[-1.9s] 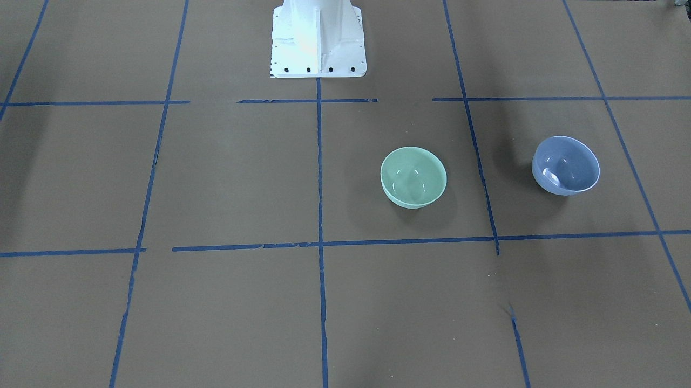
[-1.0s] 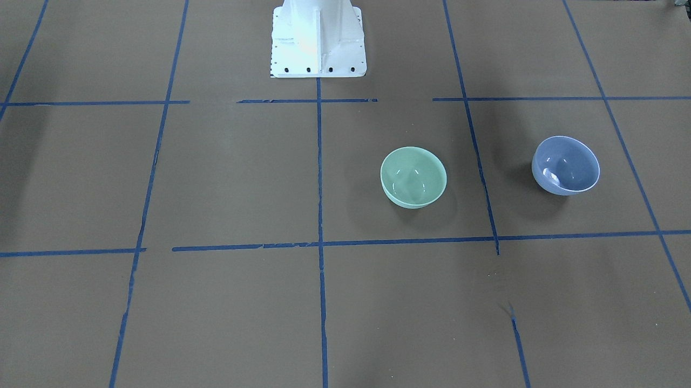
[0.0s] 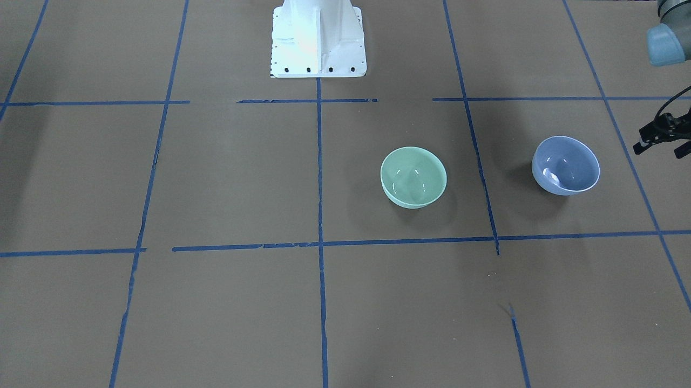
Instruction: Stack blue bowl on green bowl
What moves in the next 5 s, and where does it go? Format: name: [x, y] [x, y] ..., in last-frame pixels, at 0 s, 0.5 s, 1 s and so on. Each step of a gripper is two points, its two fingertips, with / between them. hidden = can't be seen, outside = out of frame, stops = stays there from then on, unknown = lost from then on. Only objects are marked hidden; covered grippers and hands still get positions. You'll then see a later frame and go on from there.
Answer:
blue bowl: [566, 166] [566, 166] [566, 166] [577, 154] [588, 142] [589, 132] [526, 133] [469, 136] [447, 148] [425, 159] [417, 168]
robot's left gripper: [672, 156]/[634, 151] [625, 160]/[591, 159] [606, 163]/[573, 161] [590, 165]/[580, 165] [584, 153]/[582, 153] [632, 137]/[630, 137] [595, 131]/[593, 131] [495, 139]/[493, 139] [456, 157]/[454, 157] [450, 160]/[449, 160] [452, 163]/[443, 163]

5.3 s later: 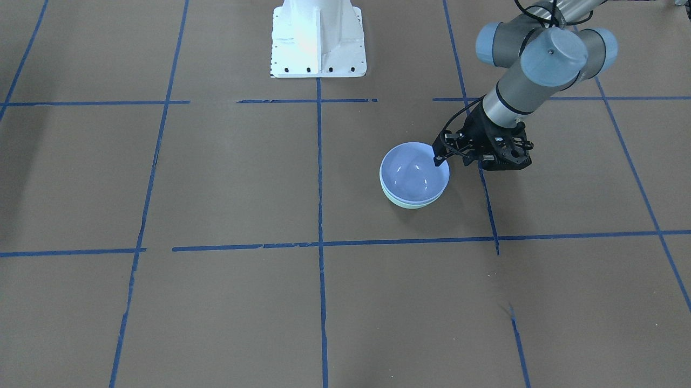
robot's left gripper: [461, 162]/[436, 162] [489, 168]/[451, 164] [592, 189]/[548, 181] outside/[680, 176] outside outside outside outside outside outside outside

